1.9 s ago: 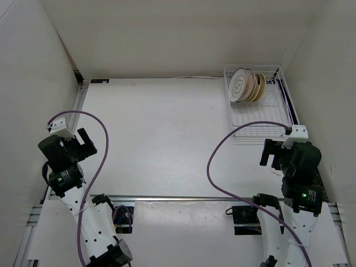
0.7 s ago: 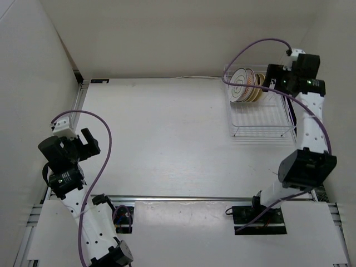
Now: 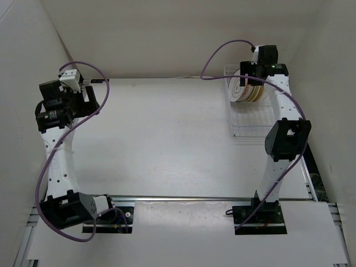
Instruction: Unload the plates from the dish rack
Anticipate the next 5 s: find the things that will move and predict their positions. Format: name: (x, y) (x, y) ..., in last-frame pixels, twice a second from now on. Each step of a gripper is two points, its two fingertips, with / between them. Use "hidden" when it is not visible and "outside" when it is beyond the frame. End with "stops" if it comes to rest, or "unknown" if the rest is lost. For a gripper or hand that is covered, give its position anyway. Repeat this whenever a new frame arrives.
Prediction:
white plate with dark rim and flower outline: (238, 85) (238, 85) (238, 85) (238, 85) (250, 68) (219, 104) (194, 131) (183, 130) (177, 125) (175, 124) (174, 125)
robot's left gripper: (78, 108)/(98, 105) (89, 115)/(108, 113) (92, 116)/(110, 115) (94, 118)/(112, 116) (95, 118)/(112, 115) (119, 113)/(134, 112) (154, 123)/(158, 117) (160, 128)/(163, 120) (159, 129)/(163, 121) (159, 127)/(161, 124) (160, 126)/(160, 126)
robot's right gripper: (243, 84)/(259, 83) (244, 83)/(255, 82) (244, 82)/(250, 82) (246, 81)/(246, 81) (260, 64)/(260, 64) (241, 87)/(241, 87) (206, 130)/(206, 130) (197, 123)/(197, 123) (189, 117)/(189, 117) stops

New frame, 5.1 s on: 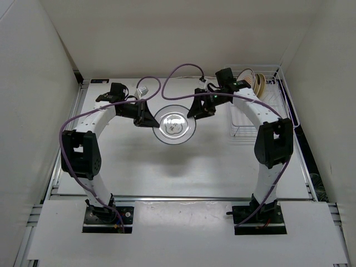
white plate with dark rim and flower outline: (174, 125) (163, 119) (142, 107) (123, 104) stops
robot's left gripper: (159, 126)/(159, 125) (148, 122)/(148, 122) (122, 94)/(123, 94) (107, 109)/(107, 109) (109, 115)/(113, 103) (101, 111)/(112, 101) (121, 108)/(137, 111) (119, 120)/(135, 125) (123, 124)/(138, 128) stops
robot's right gripper: (188, 116)/(195, 118) (209, 114)/(222, 110) (258, 137)/(275, 133) (264, 137)/(280, 135) (260, 138)/(276, 137) (271, 103)/(289, 103) (254, 83)/(273, 81) (253, 80)/(272, 78) (247, 81)/(262, 80) (249, 84)/(253, 84) (253, 83)/(253, 83)

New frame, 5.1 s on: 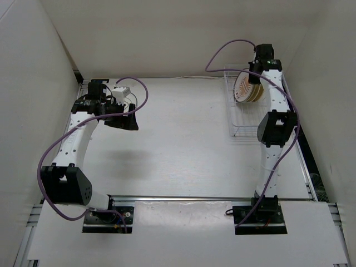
white plate with orange sunburst: (245, 85) (265, 66) (200, 120) (178, 125) (168, 128) (160, 117) (142, 96) (127, 98) (121, 99) (120, 102) (120, 103)
robot's left gripper: (123, 125)/(138, 128) (124, 124)/(139, 126) (146, 128)/(154, 122) (154, 128)/(155, 120) (155, 125)/(155, 125) (146, 117)/(146, 117) (125, 96)/(125, 95) (111, 101)/(111, 101) (109, 102)/(109, 101) (104, 108)/(111, 99) (99, 107)/(111, 98)
robot's right gripper: (253, 83)/(253, 83) (275, 66)/(275, 66) (212, 119)/(212, 119) (187, 120)/(187, 120) (181, 119)/(183, 120) (202, 111)/(212, 110) (222, 129)/(234, 128) (232, 135)/(243, 136) (234, 134)/(246, 136) (234, 134)/(246, 135) (256, 113)/(274, 114)

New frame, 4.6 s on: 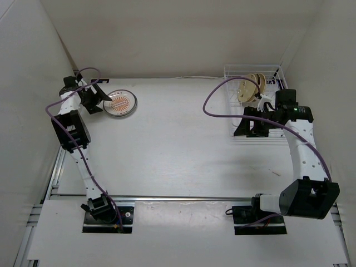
beige plate with small motifs: (247, 88) (247, 88) (247, 88) (247, 88) (247, 88) (249, 87) (245, 84) (222, 86) (185, 115) (175, 116) (174, 113)
robot's left gripper: (103, 110)/(112, 100) (97, 103)/(110, 94) (124, 102)/(138, 103) (134, 110)/(147, 114) (133, 111)/(147, 115) (134, 112)/(148, 115) (143, 107)/(155, 105) (160, 105)/(163, 99) (161, 109)/(163, 102) (163, 110)/(164, 107) (163, 111)/(163, 110)
robot's right gripper: (235, 134)/(247, 135) (262, 102)/(280, 103) (258, 82)/(273, 83) (252, 85)/(262, 85) (251, 86)/(259, 86) (256, 87)/(256, 87) (261, 72)/(261, 72) (238, 82)/(238, 82) (192, 117)/(192, 117) (186, 115)/(186, 115) (183, 112)/(190, 115)

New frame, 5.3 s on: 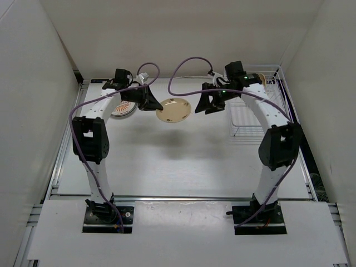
beige plate with small motifs: (174, 110) (176, 100) (174, 103) (175, 107) stops
beige plate with black patch: (252, 88) (252, 88) (252, 88) (252, 88) (252, 88) (252, 88) (252, 88) (252, 88) (253, 87) (248, 90) (213, 105)
robot's left gripper: (163, 109)/(163, 108) (165, 99)/(165, 98) (164, 100)/(164, 100) (161, 105)/(169, 100) (152, 103)/(164, 100) (148, 95)/(161, 95) (148, 105)/(161, 105) (148, 106)/(161, 105) (148, 107)/(161, 107) (148, 107)/(161, 107) (154, 110)/(164, 110)
robot's right gripper: (195, 112)/(205, 113) (207, 125)/(217, 124) (208, 130)/(218, 130) (210, 130)/(221, 129) (239, 97)/(256, 95) (253, 82)/(266, 81) (250, 83)/(262, 82) (252, 85)/(262, 84) (261, 84)/(261, 84) (269, 77)/(269, 77) (240, 77)/(240, 77)

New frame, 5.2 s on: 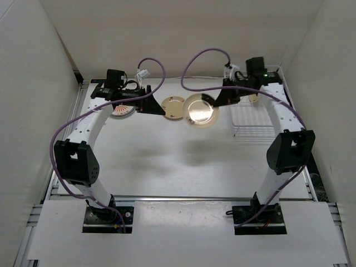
beige plate with black patch: (200, 111) (184, 120) (173, 121) (175, 118) (178, 107) (178, 100) (175, 103) (174, 105) stops
robot's left gripper: (160, 113)/(165, 113) (162, 118)/(164, 117) (161, 118)/(161, 118) (163, 117)/(163, 117) (169, 107)/(169, 107) (167, 101)/(168, 101) (165, 104)/(166, 103) (162, 106)/(169, 101) (161, 101)/(173, 99) (157, 109)/(171, 108) (151, 96)/(166, 96)
robot's right gripper: (214, 105)/(214, 105) (190, 115)/(190, 115) (185, 114)/(185, 114) (198, 103)/(210, 103) (222, 117)/(236, 115) (224, 149)/(239, 147) (224, 149)/(238, 147) (223, 148)/(238, 146) (225, 147)/(239, 145) (233, 128)/(249, 127) (250, 93)/(267, 93)

